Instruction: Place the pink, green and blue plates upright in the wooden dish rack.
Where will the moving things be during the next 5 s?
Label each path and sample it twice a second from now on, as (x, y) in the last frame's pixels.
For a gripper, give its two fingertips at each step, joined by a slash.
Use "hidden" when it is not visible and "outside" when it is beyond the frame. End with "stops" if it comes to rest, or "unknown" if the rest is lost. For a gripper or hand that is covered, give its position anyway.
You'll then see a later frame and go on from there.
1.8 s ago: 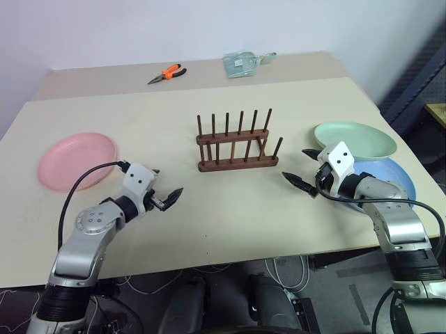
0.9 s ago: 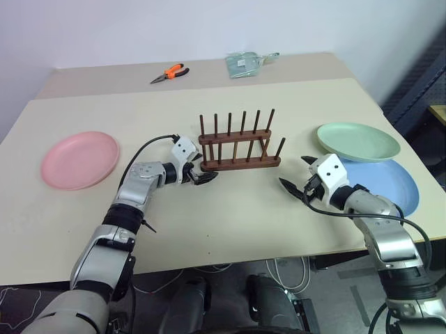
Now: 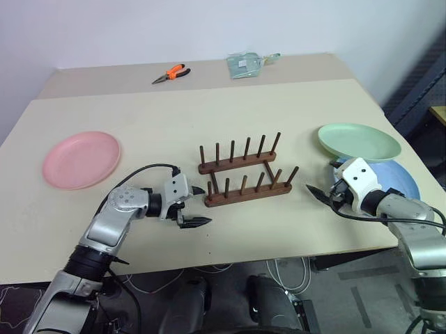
wooden dish rack: (245, 174) (249, 175) (243, 162) (239, 151) stops
pink plate: (79, 161) (79, 161) (79, 161) (79, 161) (77, 160) (88, 151) (134, 125) (172, 106) (172, 108) (173, 109) (175, 105)
left gripper: (206, 192)/(213, 220) (205, 219)/(210, 232) (200, 196)/(208, 208) (166, 169)/(184, 178) (72, 170)/(94, 166) (58, 169)/(67, 166) (109, 127)/(114, 126) (150, 99)/(154, 96) (141, 117)/(145, 113) (144, 128)/(150, 120) (153, 125)/(160, 117)
right gripper: (329, 163)/(305, 184) (284, 202)/(282, 205) (277, 186)/(274, 194) (268, 171)/(260, 189) (255, 165)/(243, 196) (255, 156)/(243, 188) (243, 129)/(231, 165) (230, 109)/(219, 149) (229, 115)/(219, 154) (228, 122)/(219, 160) (229, 129)/(221, 166)

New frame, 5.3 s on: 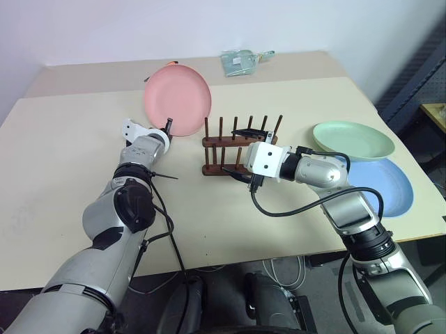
pink plate: (177, 99) (182, 61) (224, 59) (253, 77) (267, 74) (295, 89) (296, 112) (284, 122) stops
green plate: (355, 141) (355, 141) (355, 141) (355, 141) (355, 141) (355, 141) (355, 141) (355, 141) (355, 141) (357, 139) (339, 75)
left gripper: (156, 127)/(161, 125) (156, 95)/(160, 92) (182, 83)/(187, 81) (190, 89)/(201, 86) (134, 68)/(167, 59) (168, 135)/(192, 153) (215, 161)/(234, 186) (217, 164)/(236, 190) (216, 163)/(233, 188) (216, 164)/(234, 189) (197, 152)/(217, 174)
right gripper: (231, 131)/(222, 168) (236, 114)/(227, 153) (251, 86)/(247, 118) (259, 102)/(260, 108) (270, 100)/(270, 104) (286, 111)/(280, 110) (289, 127)/(283, 126) (314, 121)/(282, 136) (359, 135)/(335, 160) (357, 143)/(355, 150) (345, 75)/(341, 77)

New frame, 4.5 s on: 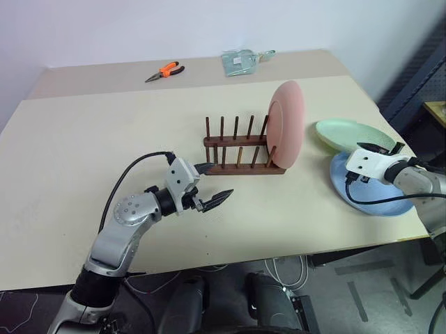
green plate: (357, 139) (339, 75) (312, 39) (261, 104) (250, 125) stops
blue plate: (373, 185) (372, 184) (372, 182) (372, 182) (372, 182) (374, 181) (375, 180) (389, 21) (232, 59) (215, 102) (215, 117)
left gripper: (216, 164)/(234, 189) (197, 152)/(217, 174) (184, 145)/(205, 165) (192, 160)/(212, 181) (196, 161)/(217, 184) (205, 165)/(225, 189) (213, 169)/(233, 195) (201, 169)/(221, 193) (172, 166)/(194, 185) (172, 169)/(195, 188) (174, 170)/(196, 189)
right gripper: (357, 143)/(355, 150) (345, 75)/(341, 77) (321, 36)/(315, 35) (264, 100)/(254, 103) (274, 91)/(245, 111) (307, 137)/(291, 150) (340, 183)/(337, 188) (365, 41)/(358, 42) (250, 15)/(243, 14) (221, 63)/(215, 62) (226, 55)/(217, 55)

